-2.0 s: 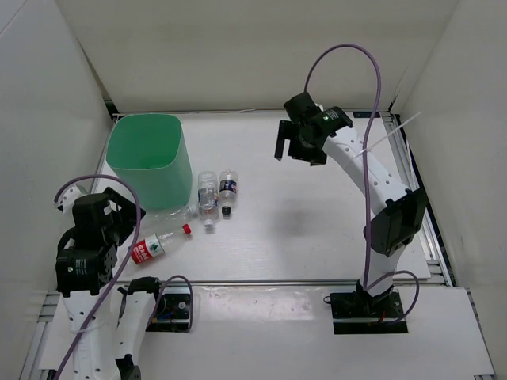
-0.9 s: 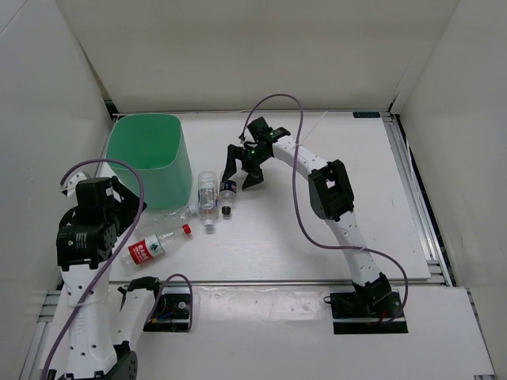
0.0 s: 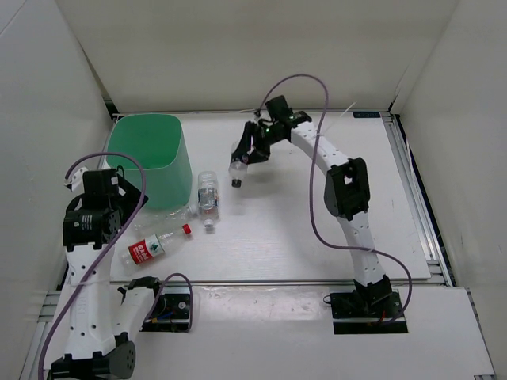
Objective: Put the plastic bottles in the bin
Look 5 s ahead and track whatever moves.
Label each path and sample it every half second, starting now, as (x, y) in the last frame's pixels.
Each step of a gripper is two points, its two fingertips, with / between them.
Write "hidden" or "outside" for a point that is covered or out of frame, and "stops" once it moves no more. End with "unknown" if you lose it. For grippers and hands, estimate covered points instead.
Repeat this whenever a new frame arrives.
small bottle with black cap and dark blue label: (239, 162) (202, 105) (157, 125) hidden hidden hidden hidden hidden hidden hidden hidden
clear bottle with white cap and blue-white label: (208, 199) (208, 199) (208, 199) (208, 199) (208, 199) (207, 200) (206, 199) (225, 149) (194, 90) (157, 141) (162, 146)
robot's left gripper: (117, 224)/(139, 199) (117, 217)/(142, 194) (117, 193)/(143, 171) (110, 201)/(135, 177) (107, 225)/(128, 199) (102, 225)/(125, 199) (100, 229)/(125, 205) (108, 221)/(131, 196) (120, 207)/(144, 186) (126, 209)/(155, 193) (130, 225)/(141, 195)
robot's right gripper: (233, 157)/(243, 164) (199, 83)/(208, 86) (142, 132)/(163, 123) (216, 96)/(239, 98) (215, 175)/(235, 180) (204, 187)/(224, 191) (201, 188)/(214, 194) (233, 155)/(245, 163) (194, 74)/(205, 75) (148, 129)/(169, 112) (195, 80)/(224, 69)

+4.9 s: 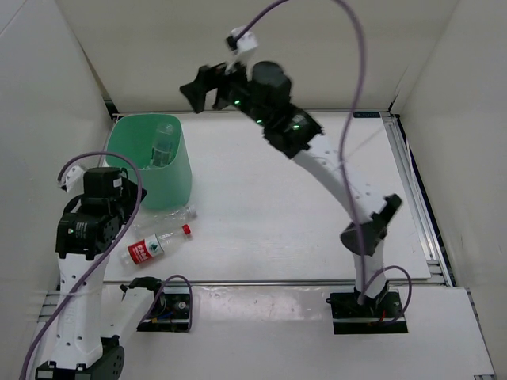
bottle with red cap and red label: (154, 246) (154, 246) (154, 246) (149, 242) (124, 208) (95, 145) (145, 139) (150, 160) (151, 164) stops
robot's left gripper: (121, 215)/(139, 190) (158, 254)/(155, 225) (163, 253)/(157, 227) (159, 253)/(156, 238) (133, 218)/(128, 200) (96, 145)/(100, 126) (98, 170)/(110, 139) (154, 242)/(149, 217) (161, 239)/(156, 215) (162, 235)/(157, 212) (159, 230)/(157, 212)
robot's right gripper: (181, 89)/(210, 77) (219, 115)/(244, 104) (234, 126)/(259, 118) (236, 126)/(260, 118) (235, 127)/(260, 118) (235, 127)/(260, 118) (242, 133)/(267, 124) (251, 127)/(274, 122) (261, 125)/(281, 122) (274, 123)/(291, 121) (276, 126)/(293, 125)

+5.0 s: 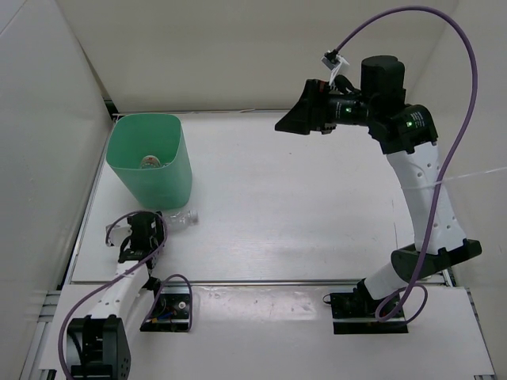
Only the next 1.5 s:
clear unlabelled bottle with white cap: (165, 224) (150, 203) (124, 148) (140, 144)
robot's left gripper: (159, 229)/(157, 212) (147, 215)/(150, 197) (101, 151)/(116, 135) (91, 127)/(120, 107)

